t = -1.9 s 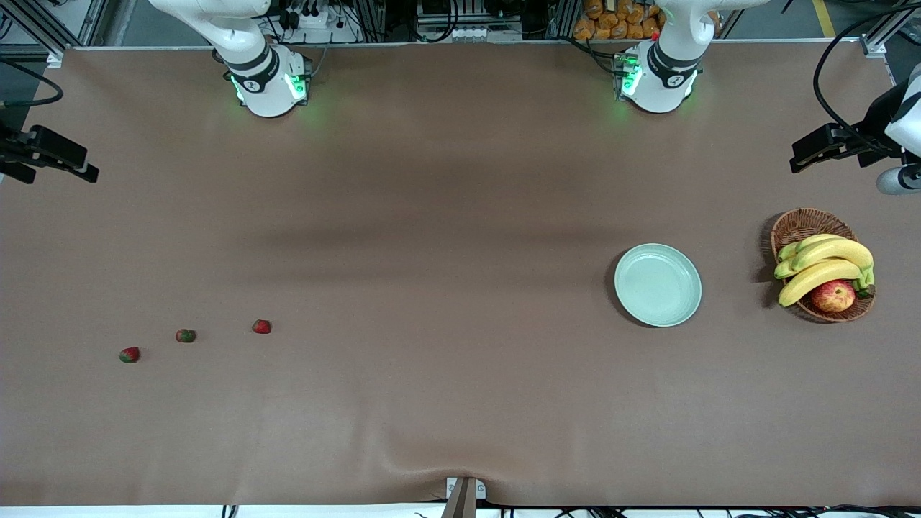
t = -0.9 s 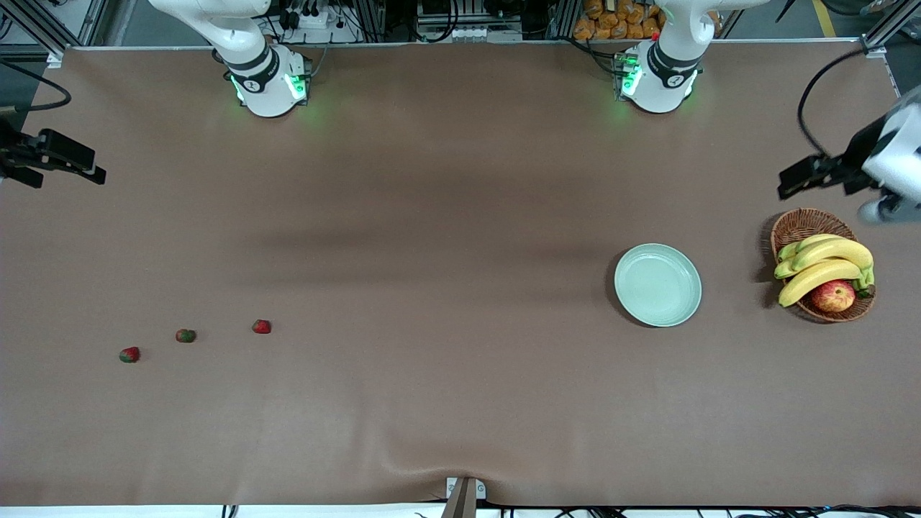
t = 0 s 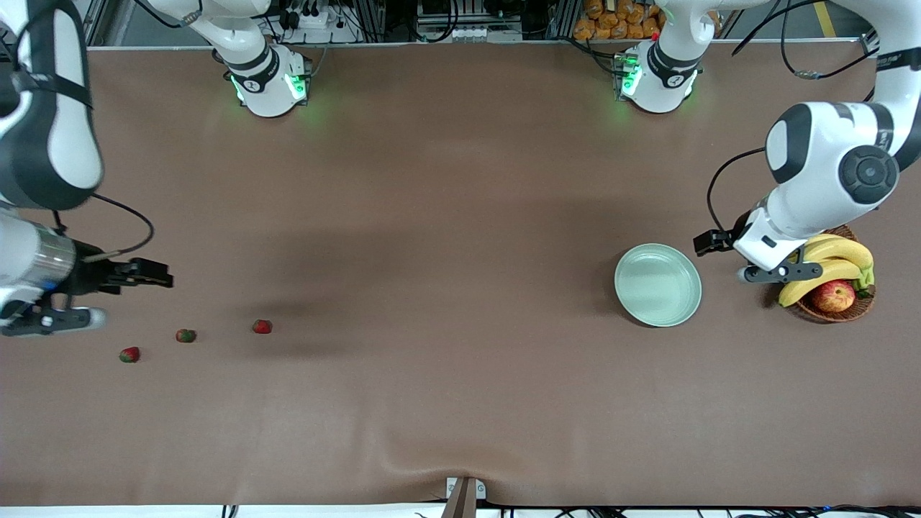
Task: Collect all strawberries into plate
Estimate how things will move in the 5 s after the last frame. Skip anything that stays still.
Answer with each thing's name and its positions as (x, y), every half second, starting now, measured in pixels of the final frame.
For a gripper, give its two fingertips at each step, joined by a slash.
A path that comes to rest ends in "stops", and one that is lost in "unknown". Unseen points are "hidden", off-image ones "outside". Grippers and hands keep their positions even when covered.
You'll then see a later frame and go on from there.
robot's left gripper: (701, 253)/(745, 250) (694, 261)/(735, 257) (690, 265)/(730, 260) (665, 266)/(704, 256) (652, 267)/(688, 254) (648, 266)/(685, 253) (648, 266)/(684, 253) (648, 267)/(684, 253) (642, 266)/(678, 252) stops
robot's right gripper: (121, 288)/(170, 282) (187, 311)/(230, 299) (219, 332)/(257, 309) (238, 340)/(269, 313) (245, 341)/(272, 312) (252, 337)/(269, 318) (257, 336)/(266, 326) (284, 342)/(294, 332) (361, 328)/(372, 319) (423, 304)/(434, 295) (479, 293)/(489, 285)

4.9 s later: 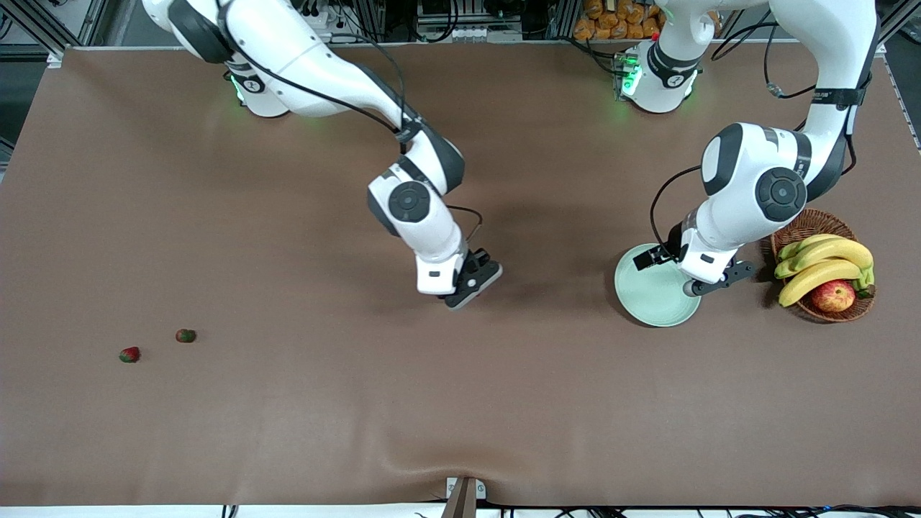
robot's left gripper: (640, 266)/(676, 251) (635, 265)/(671, 250) (624, 265)/(659, 248) (602, 267)/(635, 247) (538, 276)/(567, 251) (507, 290)/(531, 261) (505, 291)/(527, 263) (505, 291)/(522, 269) (512, 292)/(519, 282) (571, 309)/(578, 297) (627, 293)/(636, 282)
robot's right gripper: (469, 295)/(479, 286) (504, 288)/(515, 280) (505, 290)/(524, 276) (478, 303)/(512, 280) (392, 317)/(432, 301) (325, 322)/(368, 312) (262, 331)/(307, 328) (197, 349)/(241, 350) (160, 354)/(203, 349) (150, 359)/(191, 350) (161, 347)/(199, 338)

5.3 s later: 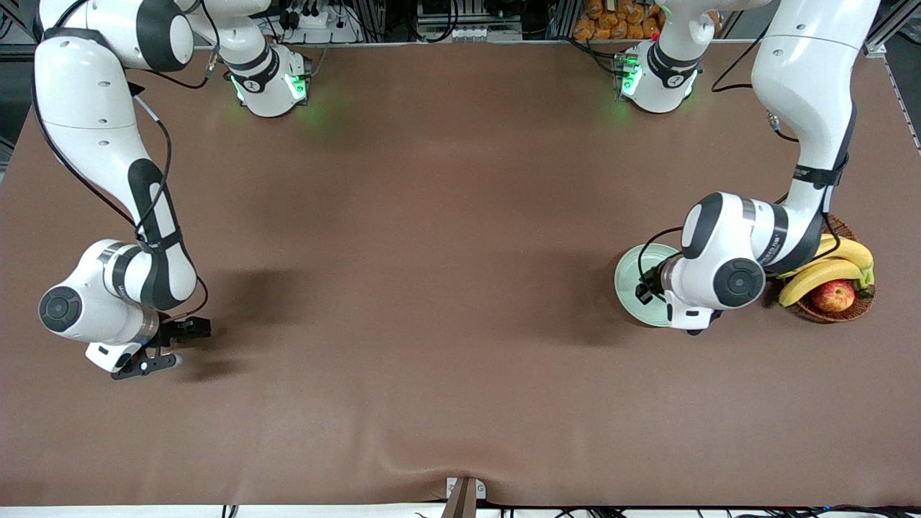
robot's left gripper: (644, 282)/(654, 272) (648, 278)/(661, 266) (659, 286)/(692, 258) (666, 271)/(705, 244) (677, 261)/(720, 234) (661, 259)/(701, 232) (621, 271)/(655, 242) (584, 284)/(612, 252) (536, 294)/(558, 260) (492, 308)/(507, 274) (479, 309)/(493, 277)
robot's right gripper: (168, 342)/(206, 333) (177, 340)/(202, 334) (190, 337)/(205, 333) (288, 340)/(302, 331) (386, 322)/(398, 311) (460, 306)/(472, 296) (490, 300)/(502, 290) (486, 307)/(514, 284) (432, 342)/(469, 320) (307, 350)/(350, 338) (176, 354)/(224, 352)

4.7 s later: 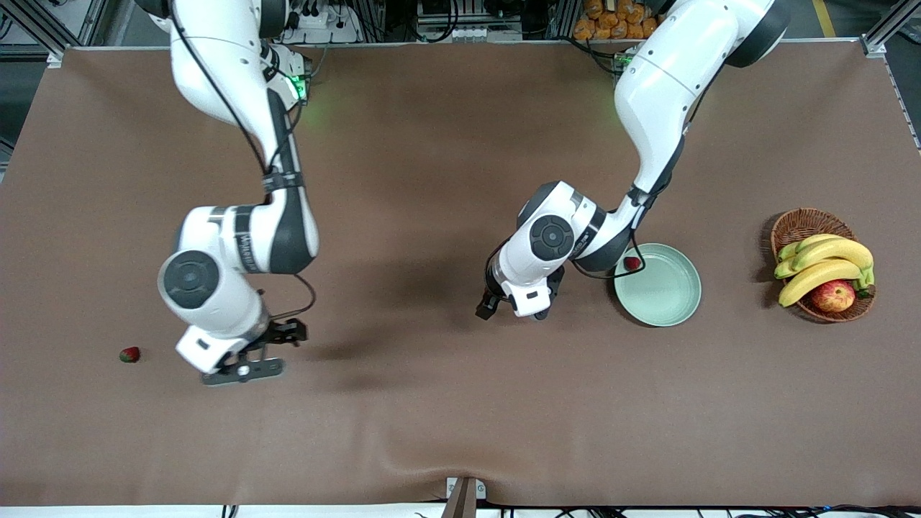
robot's left gripper: (482, 309)/(497, 275) (478, 308)/(493, 276) (482, 304)/(491, 283) (490, 304)/(496, 291) (555, 293)/(565, 280) (623, 282)/(636, 271) (651, 282)/(664, 272) (652, 291)/(674, 274) (645, 291)/(680, 264) (620, 285)/(653, 256) (581, 288)/(610, 255)
robot's right gripper: (253, 349)/(299, 342) (112, 359)/(161, 356) (98, 354)/(139, 352) (110, 356)/(149, 355) (121, 357)/(144, 357) (130, 363)/(143, 362) (187, 381)/(200, 376) (318, 369)/(330, 360) (417, 332)/(427, 321) (470, 312)/(478, 300) (474, 316)/(484, 303)

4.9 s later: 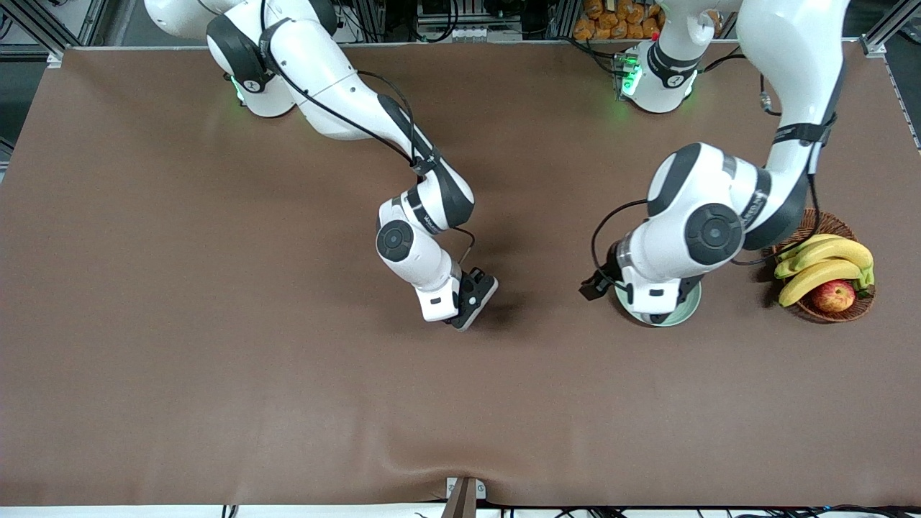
robot's left gripper: (586, 286)/(615, 254) (550, 300)/(573, 266) (517, 319)/(532, 284) (481, 316)/(495, 283) (475, 319)/(488, 286) (474, 319)/(484, 293) (472, 316)/(478, 302) (486, 319)/(490, 308) (565, 295)/(573, 284) (644, 277)/(652, 267) (667, 279)/(684, 266)
robot's right gripper: (474, 315)/(483, 303) (458, 336)/(483, 304) (373, 359)/(407, 330) (255, 340)/(294, 311) (137, 284)/(182, 256) (93, 224)/(146, 209) (73, 180)/(130, 179) (45, 172)/(105, 173) (32, 182)/(94, 179) (37, 186)/(98, 182) (43, 189)/(103, 184)

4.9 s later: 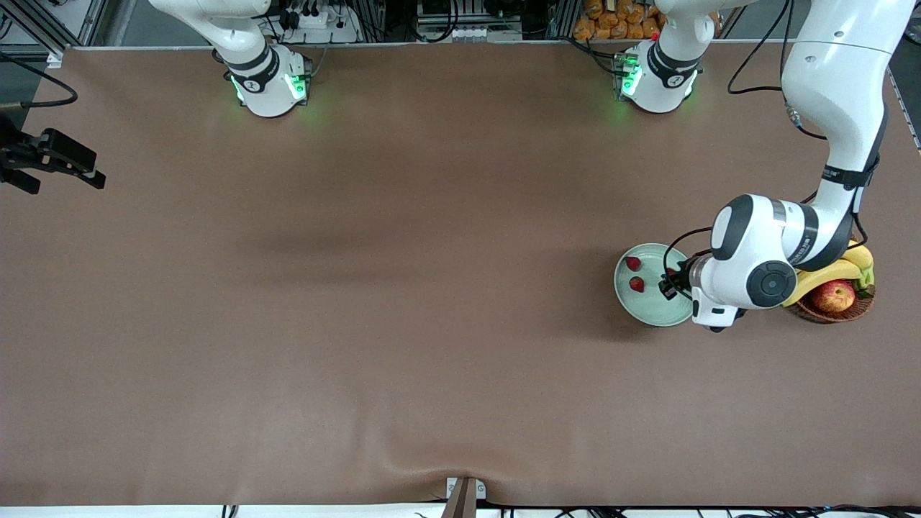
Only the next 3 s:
robot's left gripper: (666, 278)/(680, 266) (695, 278)/(733, 255) (757, 234)/(813, 219) (759, 209)/(818, 202) (798, 200)/(861, 197) (791, 190)/(852, 188) (786, 171)/(846, 167)

